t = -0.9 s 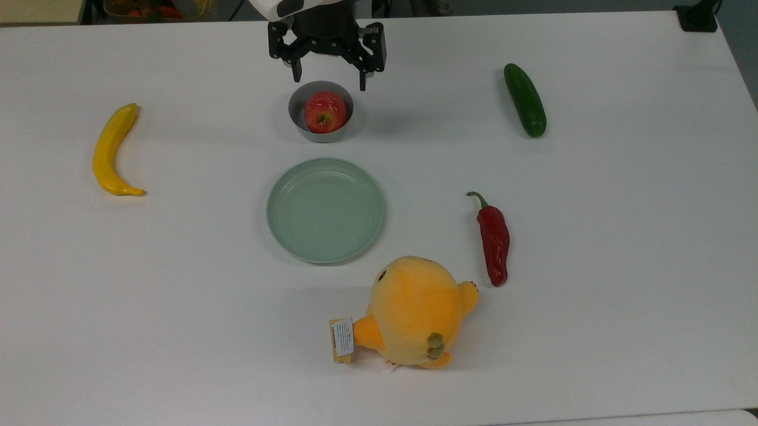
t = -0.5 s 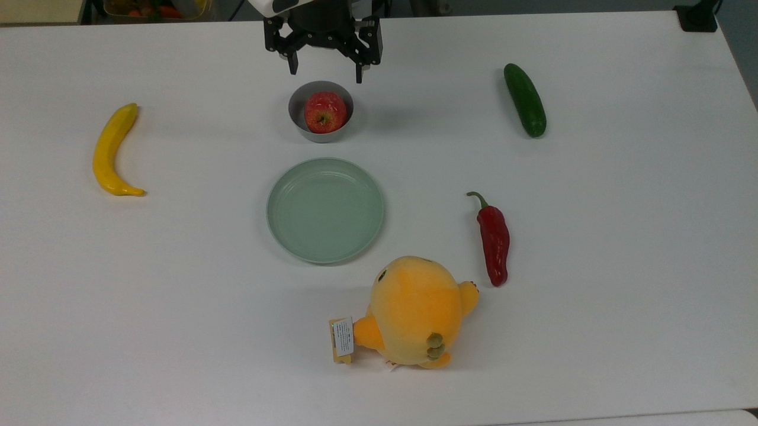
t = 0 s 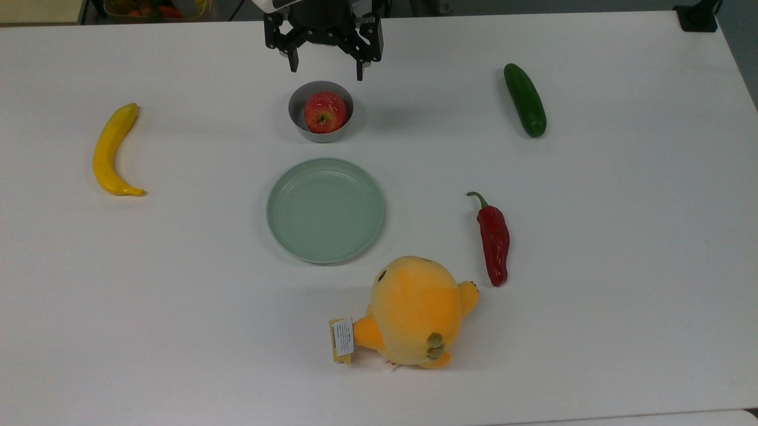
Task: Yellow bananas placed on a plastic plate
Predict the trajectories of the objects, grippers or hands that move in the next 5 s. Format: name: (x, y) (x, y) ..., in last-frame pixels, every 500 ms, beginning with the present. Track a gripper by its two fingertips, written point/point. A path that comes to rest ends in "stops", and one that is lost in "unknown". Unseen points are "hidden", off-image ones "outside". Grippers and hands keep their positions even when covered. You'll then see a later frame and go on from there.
yellow banana: (111, 154) (111, 154) (111, 154) (111, 154) (111, 154) (111, 154) (111, 154) (108, 159) (123, 174) (214, 207) (307, 217)
gripper: (298, 66)/(358, 74) (251, 68)/(310, 80) (141, 67)/(196, 84) (90, 98)/(140, 117) (86, 113)/(135, 131) (92, 121)/(141, 138) (96, 123)/(134, 136) (102, 134)/(118, 140) (117, 153)/(134, 159) (198, 185)/(215, 189) (293, 199)/(311, 201)

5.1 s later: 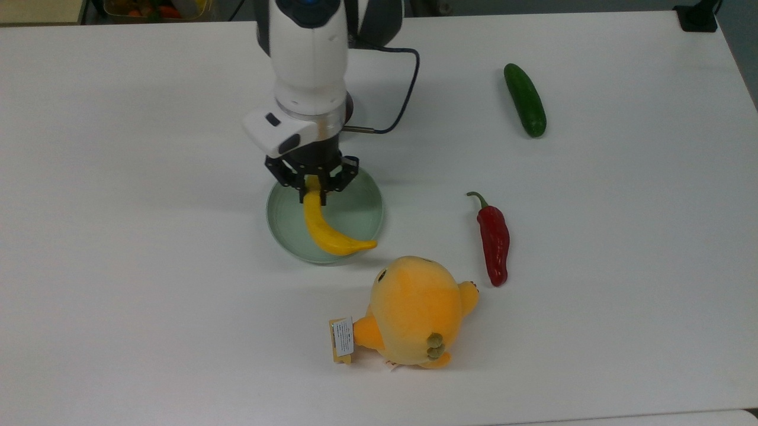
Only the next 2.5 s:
gripper: (303, 200)/(321, 201) (305, 195)/(342, 199) (290, 177)/(343, 184) (268, 113)/(326, 126) (286, 86)/(344, 98) (292, 84)/(349, 96)

